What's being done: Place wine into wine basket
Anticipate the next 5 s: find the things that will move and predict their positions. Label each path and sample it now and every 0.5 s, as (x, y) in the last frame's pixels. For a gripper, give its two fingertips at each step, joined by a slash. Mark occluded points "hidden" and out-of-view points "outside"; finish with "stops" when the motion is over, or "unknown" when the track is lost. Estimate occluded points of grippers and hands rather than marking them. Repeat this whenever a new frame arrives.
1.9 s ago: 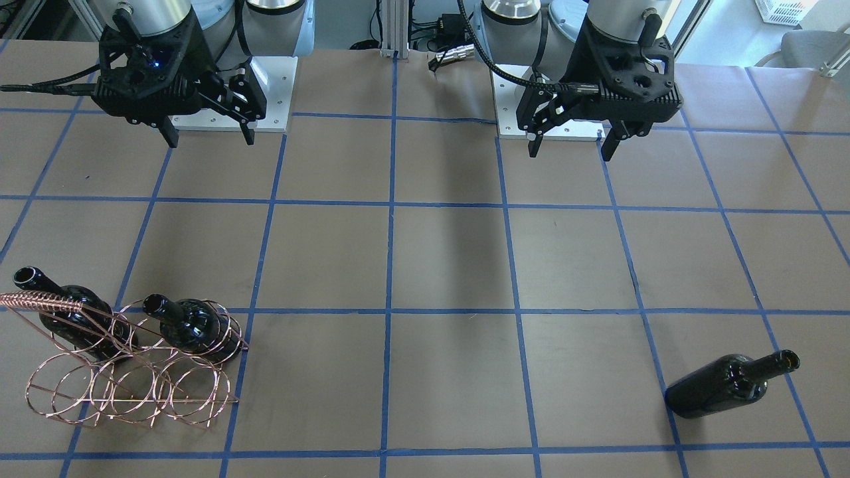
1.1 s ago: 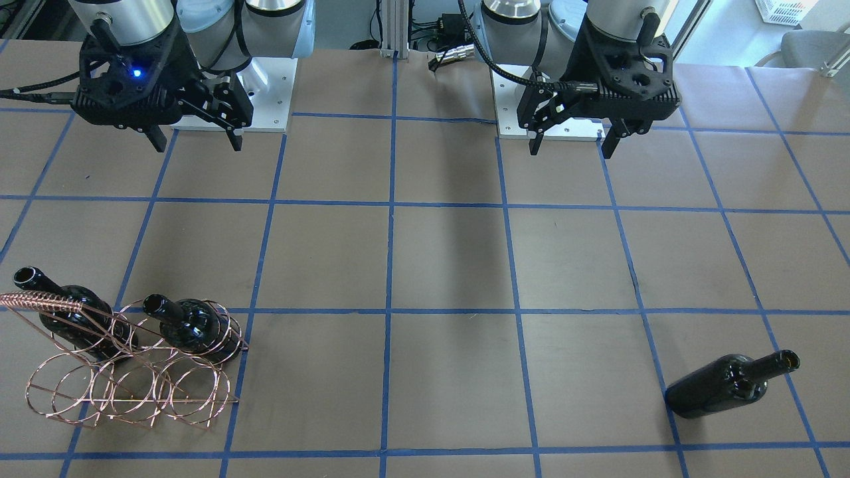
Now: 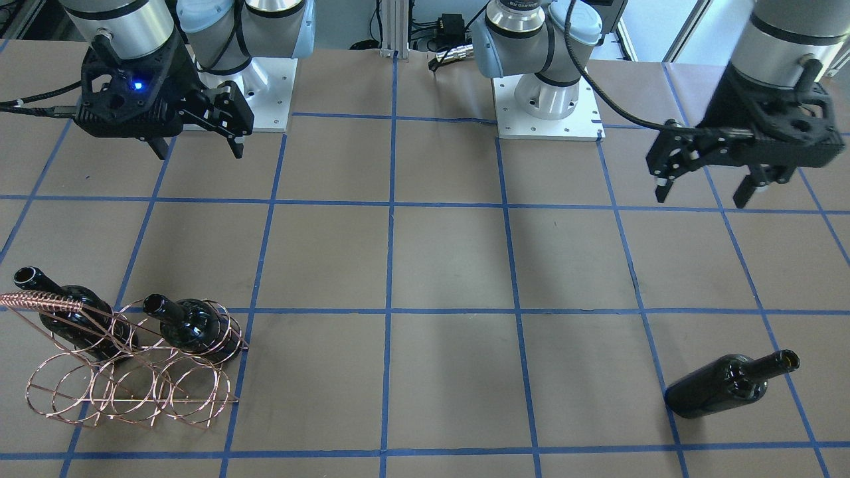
dark wine bottle: (724, 385) (724, 385) (724, 385) (724, 385) (724, 385) (724, 385) (717, 381) (673, 357) (590, 314) (478, 258) (443, 249)
robot's left gripper: (731, 204)/(659, 200) (829, 267)/(757, 271) (823, 330)/(758, 330) (832, 365)/(770, 365) (810, 369)/(754, 370) (791, 372)/(757, 372) (784, 372)/(759, 372) (757, 362)/(735, 361) (637, 294)/(615, 294) (508, 233)/(488, 237) (455, 212)/(437, 218)

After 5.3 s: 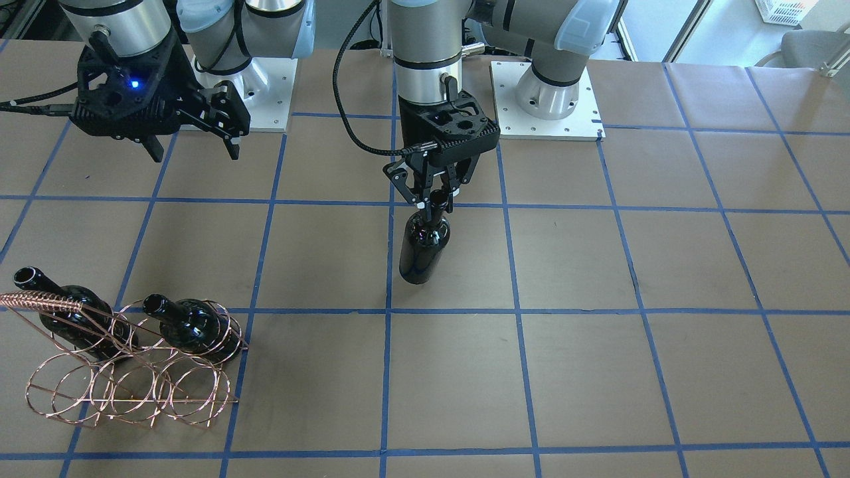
dark wine bottle: (424, 244) (420, 250) (413, 253) stops
robot's left gripper: (446, 211)/(428, 219) (441, 219)/(424, 227) (432, 223)/(415, 231) (430, 223)/(412, 232) (442, 211)/(398, 232) (483, 212)/(428, 232) (595, 206)/(533, 218) (642, 165)/(579, 166) (629, 149)/(566, 146) (626, 148)/(563, 145) (620, 135)/(556, 128)
robot's right gripper: (235, 157)/(165, 159) (225, 160)/(155, 161) (222, 160)/(151, 160) (221, 159)/(151, 159) (222, 159)/(152, 159) (222, 156)/(151, 156) (225, 153)/(155, 154) (243, 176)/(173, 183) (336, 195)/(270, 204) (399, 184)/(338, 194) (425, 196)/(366, 205)

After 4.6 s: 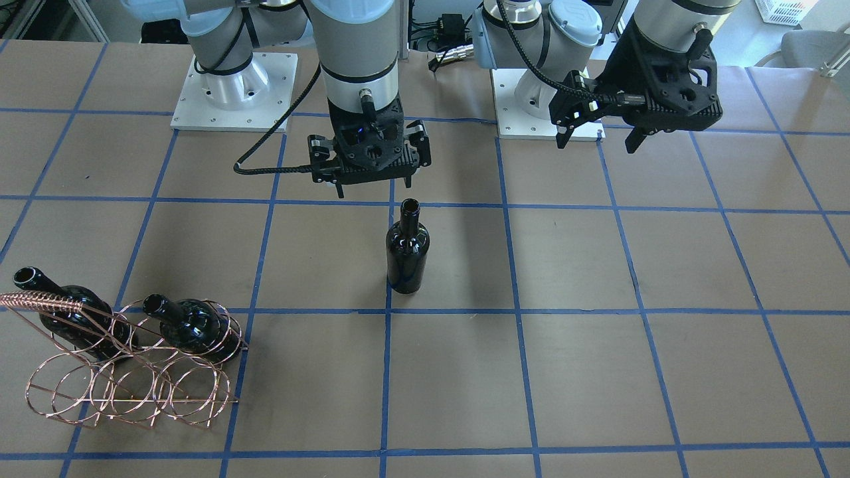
dark wine bottle: (408, 251) (408, 251) (408, 251) (408, 251) (408, 251) (408, 251) (408, 251) (410, 250) (405, 249) (359, 242) (295, 231)
robot's right gripper: (405, 185)/(344, 194) (426, 198)/(368, 207) (430, 217)/(376, 226) (426, 225)/(378, 233) (424, 224)/(379, 231) (426, 224)/(383, 231) (425, 224)/(392, 230) (419, 225)/(399, 229) (415, 225)/(395, 229) (395, 219)/(375, 224) (322, 207)/(299, 212)

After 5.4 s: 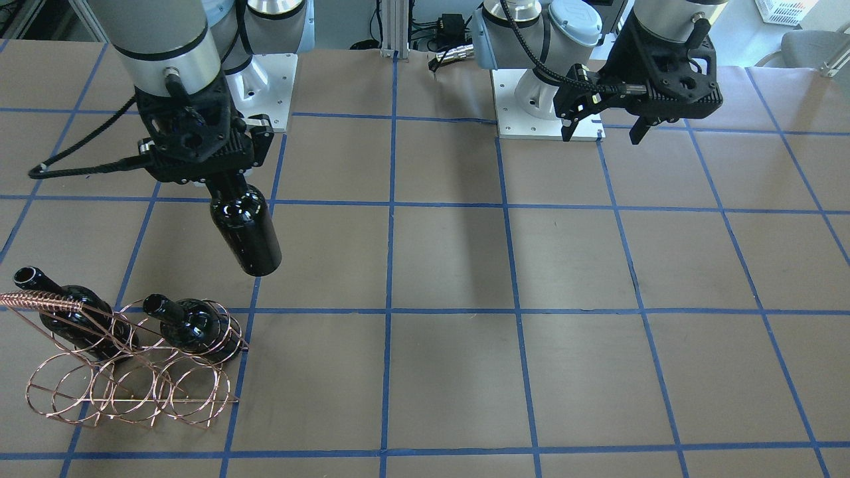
dark wine bottle: (242, 223) (178, 231) (115, 238) (86, 258) (92, 289) (96, 299) (100, 305) (106, 309) (111, 313) (117, 316) (126, 316)
robot's right gripper: (241, 186)/(216, 192) (139, 166)/(111, 173) (74, 175)/(42, 183) (69, 218)/(37, 227) (73, 246)/(41, 256) (79, 264)/(48, 274) (86, 270)/(57, 280) (90, 269)/(61, 280) (96, 279)/(68, 290) (102, 292)/(75, 303) (111, 292)/(85, 303)

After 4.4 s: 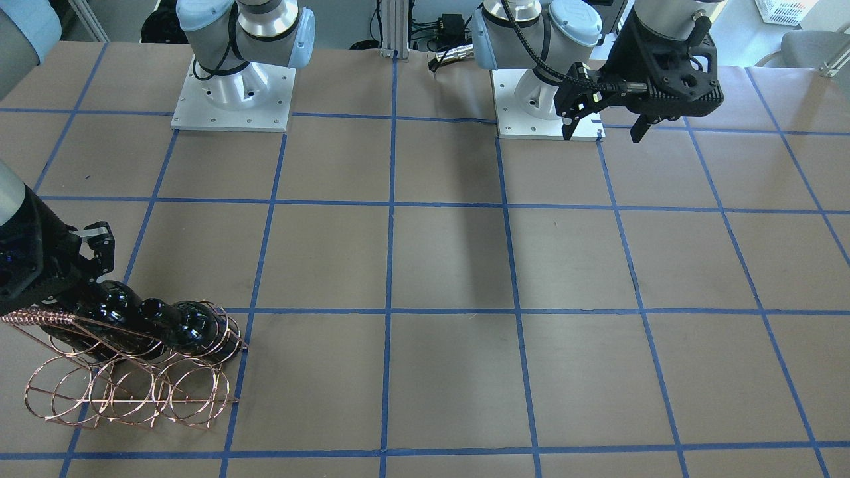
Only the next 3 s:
dark wine bottle: (116, 316) (125, 316) (132, 316) stops
robot's right gripper: (101, 291)/(74, 302) (110, 292)/(84, 303) (116, 289)/(90, 300) (122, 287)/(98, 298) (128, 280)/(97, 294) (131, 236)/(53, 265) (141, 180)/(60, 184)

